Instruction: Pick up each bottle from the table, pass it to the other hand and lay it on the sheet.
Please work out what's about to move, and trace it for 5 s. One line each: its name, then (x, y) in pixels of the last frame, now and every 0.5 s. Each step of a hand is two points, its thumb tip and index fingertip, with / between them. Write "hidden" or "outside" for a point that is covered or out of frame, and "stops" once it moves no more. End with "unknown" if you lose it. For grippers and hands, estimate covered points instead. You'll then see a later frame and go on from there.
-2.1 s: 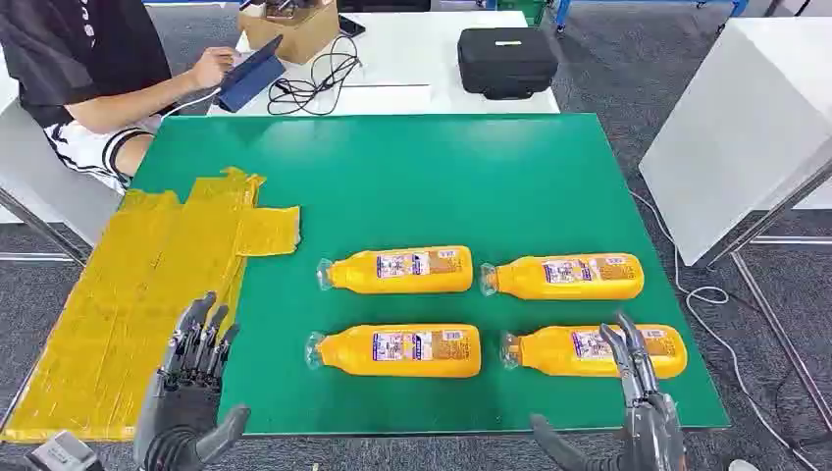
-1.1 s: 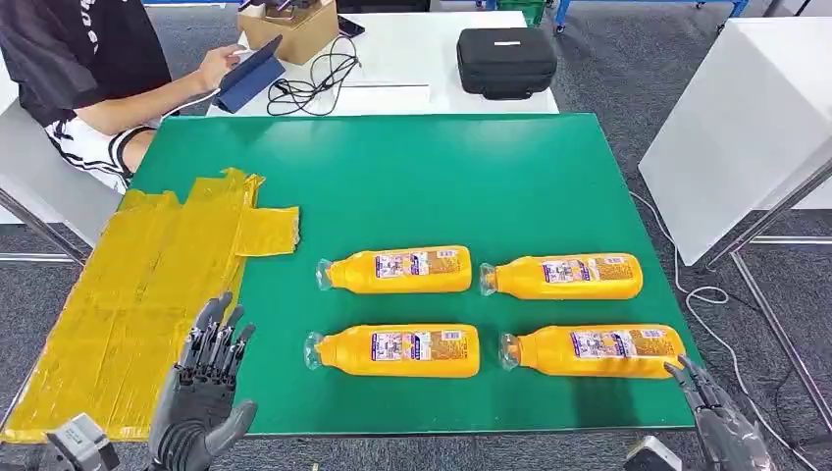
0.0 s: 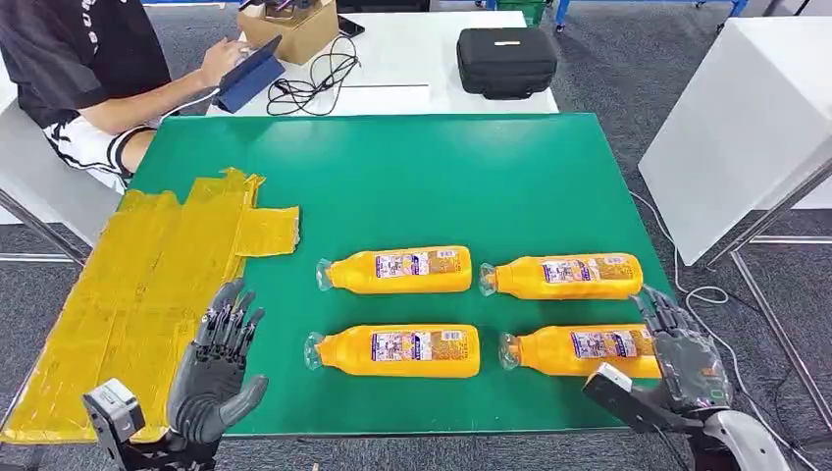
orange juice bottle: (598, 350) (598, 350) (597, 348) (597, 346) (596, 345) (595, 344) (594, 346) (590, 349) (588, 349) (590, 356) (616, 365)
left robot hand: (263, 380)/(261, 311) (264, 380)/(261, 314) (262, 385)/(259, 321) (260, 390)/(256, 328) (256, 392)/(252, 331) (254, 394)/(249, 334) (254, 394)/(250, 335) (256, 395)/(252, 336) (259, 400)/(256, 337) (265, 402)/(264, 336) (266, 400)/(266, 337)
right robot hand: (616, 377)/(633, 297) (601, 371)/(607, 291) (601, 371)/(608, 293) (601, 372)/(610, 295) (599, 375)/(597, 300) (598, 378)/(585, 304) (595, 379)/(580, 301) (593, 381)/(577, 307) (592, 380)/(578, 319) (594, 385)/(582, 328) (605, 394)/(608, 333)
human hand: (239, 55)/(252, 48) (239, 60)/(252, 52) (239, 60)/(254, 52) (239, 61)/(255, 52) (239, 61)/(255, 52) (239, 61)/(254, 53) (234, 63)/(246, 59) (219, 66)/(225, 74) stops

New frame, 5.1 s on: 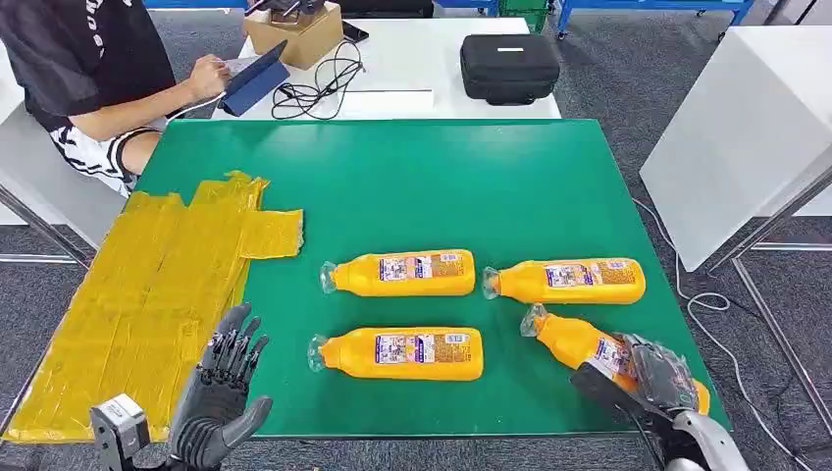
orange juice bottle: (621, 367) (598, 365) (559, 348) (519, 336) (484, 320) (456, 299) (432, 285) (405, 279) (349, 293) (320, 301) (314, 300)
left robot hand: (266, 399)/(266, 337) (258, 392)/(257, 328) (264, 393)/(262, 315) (282, 405)/(284, 307) (300, 407)/(309, 300) (318, 401)/(332, 289) (327, 394)/(343, 283) (330, 387)/(344, 278) (328, 378)/(335, 262) (326, 373)/(335, 253) (324, 370)/(331, 249)
right robot hand: (607, 396)/(614, 334) (581, 393)/(604, 338) (549, 381)/(577, 319) (520, 376)/(541, 300) (490, 362)/(509, 284) (461, 340)/(483, 268) (435, 325)/(460, 257) (406, 320)/(433, 253) (356, 338)/(376, 262) (332, 344)/(347, 267) (327, 343)/(343, 266)
human hand: (222, 64)/(229, 70) (219, 62)/(227, 69) (219, 56)/(227, 64) (223, 54)/(231, 61) (224, 55)/(233, 62) (224, 57)/(233, 63) (229, 60)/(240, 60) (237, 64)/(250, 55) (237, 64)/(250, 55) (235, 62)/(246, 56) (229, 59)/(238, 61)

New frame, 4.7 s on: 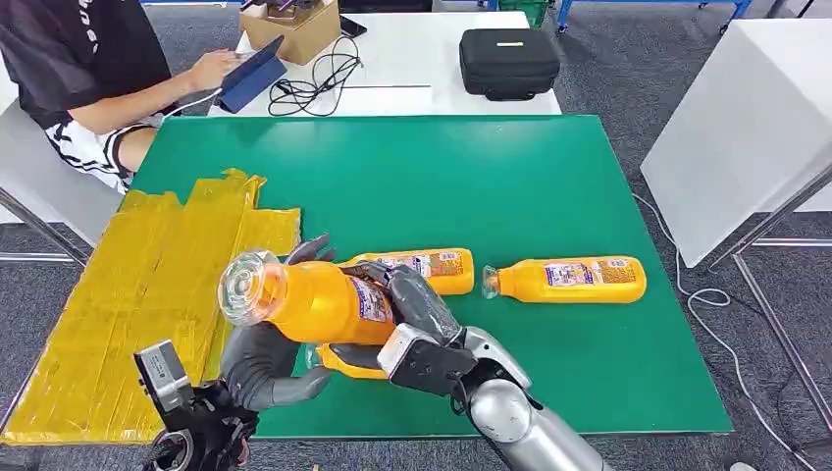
orange juice bottle: (316, 302) (312, 298) (306, 301) (301, 304) (295, 308) (287, 313) (259, 299) (238, 276) (255, 245) (249, 238) (219, 242)
left robot hand: (326, 372)/(334, 252) (322, 368)/(329, 247) (318, 361)/(322, 253) (313, 354)/(315, 259) (307, 349)/(307, 265) (298, 353)/(296, 268) (283, 334)/(265, 253) (255, 306)/(241, 232) (289, 294)/(311, 233) (280, 280)/(305, 222) (255, 276)/(277, 220)
right robot hand: (330, 345)/(345, 268) (325, 342)/(342, 265) (321, 349)/(336, 268) (317, 355)/(330, 270) (326, 359)/(342, 267) (389, 350)/(425, 243) (451, 362)/(509, 252) (494, 377)/(567, 273) (511, 377)/(589, 275) (547, 375)/(647, 282) (552, 371)/(654, 276)

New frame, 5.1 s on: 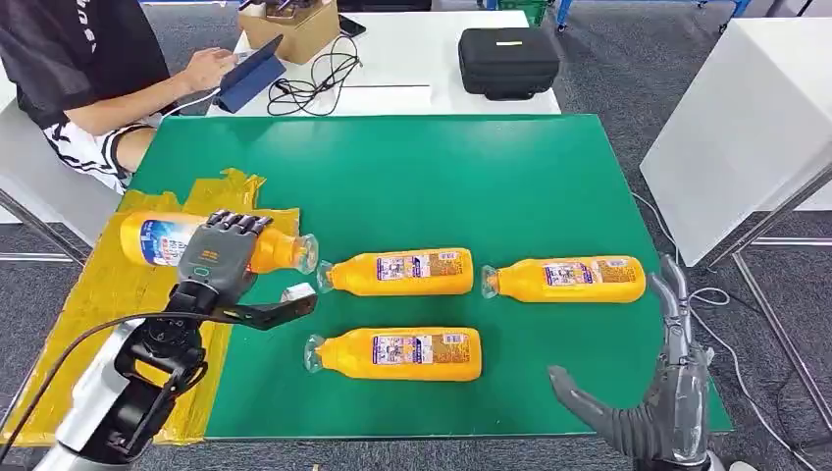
orange juice bottle: (212, 243) (211, 256) (224, 264) (234, 268) (234, 263) stops
left robot hand: (250, 276)/(270, 220) (247, 286)/(266, 230) (256, 291)/(276, 238) (264, 293)/(283, 242) (263, 289)/(281, 238) (263, 285)/(279, 234) (297, 260)/(310, 202) (316, 235)/(290, 161) (299, 262)/(264, 179) (290, 298)/(259, 208) (276, 326)/(243, 235)
right robot hand: (551, 369)/(653, 275) (554, 345)/(660, 254) (550, 325)/(656, 233) (548, 308)/(654, 217) (553, 307)/(660, 218) (558, 306)/(666, 218) (565, 314)/(676, 231) (576, 312)/(691, 234) (589, 316)/(687, 238) (600, 337)/(652, 251) (680, 331)/(738, 242)
human hand: (230, 56)/(238, 57) (229, 56)/(238, 60) (231, 57)/(241, 57) (226, 62)/(236, 60) (192, 79)/(203, 85) (158, 96)/(169, 110) (185, 186)/(175, 213) (199, 217)/(175, 257) (199, 223)/(174, 266) stops

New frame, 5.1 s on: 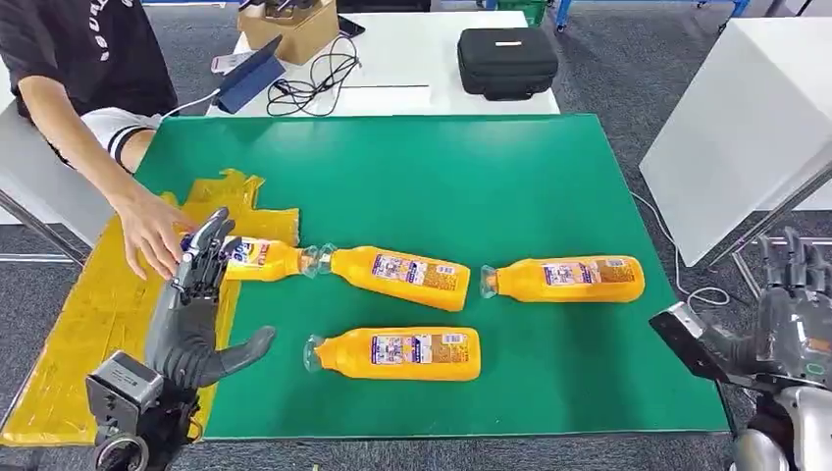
orange juice bottle: (237, 258) (188, 187) (194, 142) (235, 115) (251, 104) stops
orange juice bottle: (568, 280) (568, 280) (568, 280) (568, 280) (568, 280) (568, 280) (568, 280) (568, 280) (571, 286) (578, 296) (582, 299)
left robot hand: (273, 331)/(239, 241) (268, 335)/(235, 246) (268, 338)/(236, 251) (272, 339)/(241, 255) (277, 336)/(247, 253) (283, 329)/(255, 247) (285, 325)/(256, 243) (281, 323)/(254, 242) (282, 324)/(254, 244) (285, 328)/(258, 250) (287, 329)/(260, 252)
right robot hand: (699, 328)/(762, 239) (667, 272)/(719, 189) (625, 252)/(661, 174) (576, 256)/(593, 183) (559, 265)/(569, 197) (564, 277)/(574, 215) (568, 297)/(567, 232) (575, 312)/(562, 245) (582, 322)/(567, 256) (594, 333)/(574, 269) (598, 336)/(579, 270)
human hand: (198, 229)/(179, 269) (142, 160)/(156, 200) (161, 134)/(184, 167) (230, 135)/(245, 158) (245, 113)/(257, 122) (225, 75)/(238, 68) (224, 65)/(247, 52) (224, 66)/(239, 56) (161, 57)/(171, 56) (96, 93)/(98, 105) (139, 176)/(133, 191)

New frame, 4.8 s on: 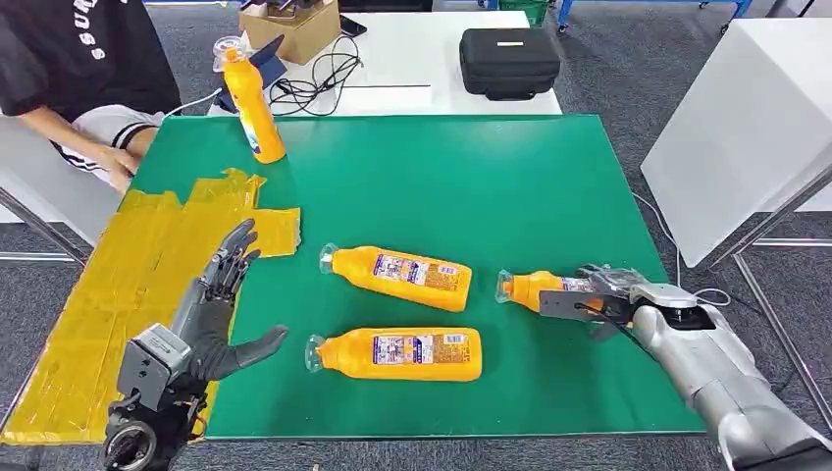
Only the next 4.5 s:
orange juice bottle: (581, 298) (584, 301) (585, 307) (586, 311) (581, 307) (578, 301) (595, 314) (623, 282) (551, 292) (478, 302)
left robot hand: (286, 329)/(259, 251) (287, 329)/(261, 254) (283, 328)/(258, 255) (283, 329)/(259, 256) (282, 317)/(256, 247) (281, 324)/(254, 258) (274, 345)/(246, 277) (273, 359)/(246, 295) (307, 371)/(300, 286) (342, 383)/(355, 277)
right robot hand: (597, 336)/(577, 269) (601, 338)/(582, 271) (610, 343)/(588, 275) (614, 349)/(590, 280) (606, 338)/(588, 280) (595, 333)/(585, 276) (603, 350)/(615, 293) (614, 325)/(651, 260) (541, 336)/(567, 257) (468, 347)/(482, 254)

